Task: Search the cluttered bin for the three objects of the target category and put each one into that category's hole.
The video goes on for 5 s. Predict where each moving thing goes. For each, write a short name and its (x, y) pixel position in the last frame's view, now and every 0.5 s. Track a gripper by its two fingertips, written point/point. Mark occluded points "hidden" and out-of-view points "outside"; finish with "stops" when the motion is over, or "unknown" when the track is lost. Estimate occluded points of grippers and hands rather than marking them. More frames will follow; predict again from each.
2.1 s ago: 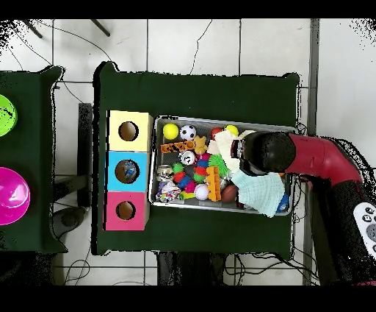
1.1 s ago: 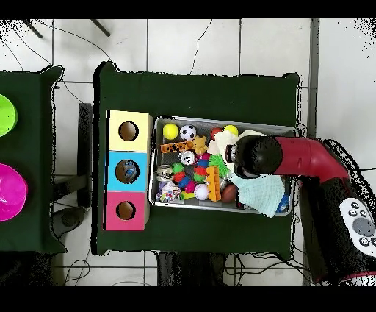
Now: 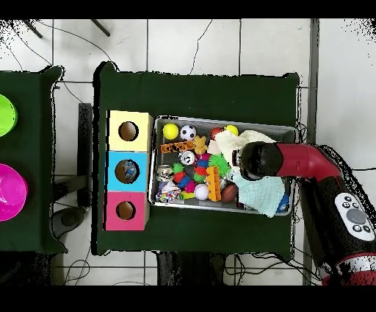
cream cloth: (242, 150) (242, 148) (243, 148) (242, 148) (237, 147) (225, 156) (214, 166) (206, 171) (199, 174) (192, 187) (184, 187)
gripper: (237, 158)/(248, 157) (241, 155)/(252, 155) (246, 153)/(246, 153) (247, 152)/(247, 152) (241, 153)/(241, 153) (232, 156)/(233, 156) (214, 173)/(214, 173) (204, 181)/(204, 181) (199, 182)/(199, 182) (192, 188)/(192, 188) (185, 192)/(185, 192)

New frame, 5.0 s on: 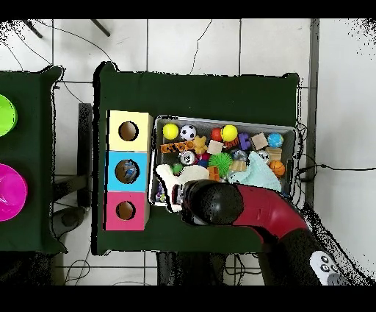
cream cloth: (184, 187) (181, 185) (184, 182) (189, 175) stops
gripper: (184, 192)/(184, 192) (180, 189)/(180, 189) (179, 190)/(180, 190) (172, 191)/(185, 191) (173, 189)/(186, 189) (191, 175)/(204, 175) (215, 156)/(227, 156) (238, 142)/(250, 143) (244, 134)/(256, 135) (241, 139)/(253, 139) (239, 141)/(250, 140)

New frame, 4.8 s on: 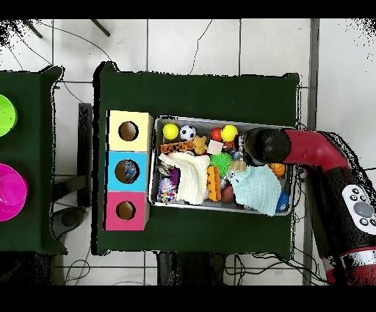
gripper: (239, 141)/(251, 140) (238, 140)/(249, 139) (240, 140)/(251, 139) (238, 142)/(249, 140) (238, 142)/(249, 140) (237, 142)/(247, 141) (236, 146)/(247, 144) (237, 148)/(248, 146) (234, 151)/(244, 148) stops

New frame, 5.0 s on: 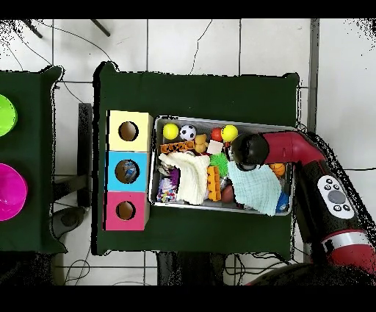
gripper: (232, 152)/(242, 149) (234, 153)/(241, 151) (238, 153)/(238, 153) (240, 155)/(240, 155) (253, 160)/(253, 160) (263, 157)/(263, 157) (260, 157)/(267, 156) (253, 147)/(266, 145) (248, 146)/(260, 144) (241, 148)/(253, 146) (235, 147)/(246, 145)

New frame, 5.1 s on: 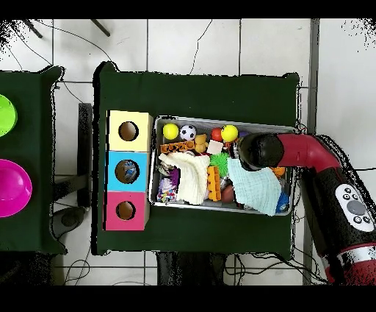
gripper: (234, 148)/(245, 146) (237, 147)/(248, 145) (238, 145)/(249, 142) (237, 148)/(248, 145) (238, 153)/(249, 150) (241, 154)/(251, 151) (246, 152)/(246, 152) (245, 153)/(245, 153) (239, 155)/(250, 152) (240, 156)/(251, 154) (243, 161)/(253, 157)

